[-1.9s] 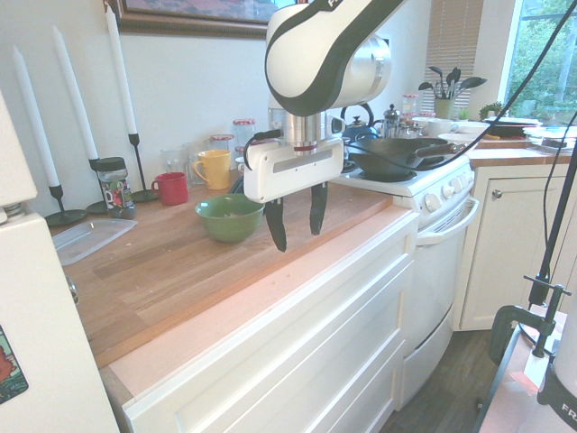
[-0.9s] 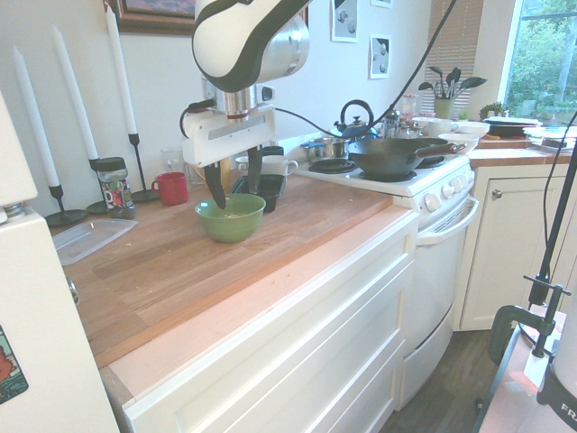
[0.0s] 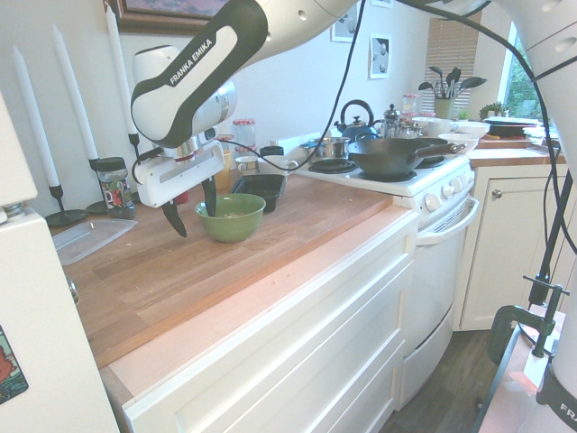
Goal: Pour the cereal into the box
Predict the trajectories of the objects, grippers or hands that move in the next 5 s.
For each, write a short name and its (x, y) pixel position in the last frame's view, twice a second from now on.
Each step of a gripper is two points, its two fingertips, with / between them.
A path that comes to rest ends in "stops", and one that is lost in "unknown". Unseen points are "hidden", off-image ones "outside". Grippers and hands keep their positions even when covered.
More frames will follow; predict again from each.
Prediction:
green bowl: (230, 217) (229, 218) (225, 219) (226, 219) (223, 216) (231, 175) (238, 143) (244, 148) (246, 158) (245, 157) (242, 155)
gripper: (209, 213)/(182, 231) (208, 225)/(184, 239) (206, 229)/(193, 237) (203, 230)/(200, 231) (198, 218)/(196, 219) (189, 176)/(187, 176) (220, 141)/(219, 140) (226, 135)/(225, 135) (227, 145)/(226, 144) (226, 144)/(225, 143) (224, 138)/(224, 136)

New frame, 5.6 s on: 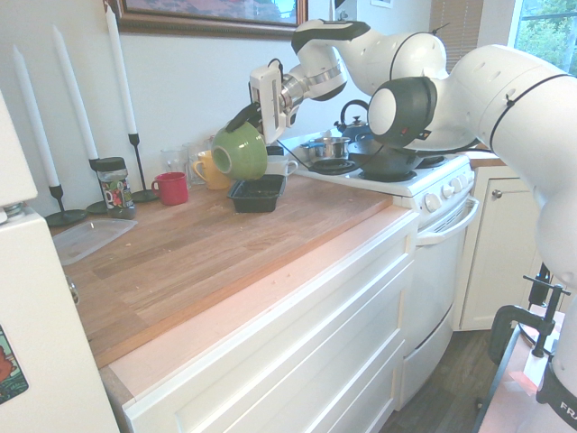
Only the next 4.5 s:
green bowl: (239, 152) (243, 151) (248, 152) (249, 153) (243, 152) (225, 146) (203, 155) (186, 167) (180, 187) (167, 210)
gripper: (230, 132)/(230, 130) (236, 130)/(235, 128) (242, 130)/(242, 129) (241, 130)/(241, 128) (237, 133)/(237, 131) (208, 130)/(207, 129) (177, 151)/(176, 151) (163, 171)/(162, 172) (157, 195)/(155, 196) (145, 223)/(143, 224)

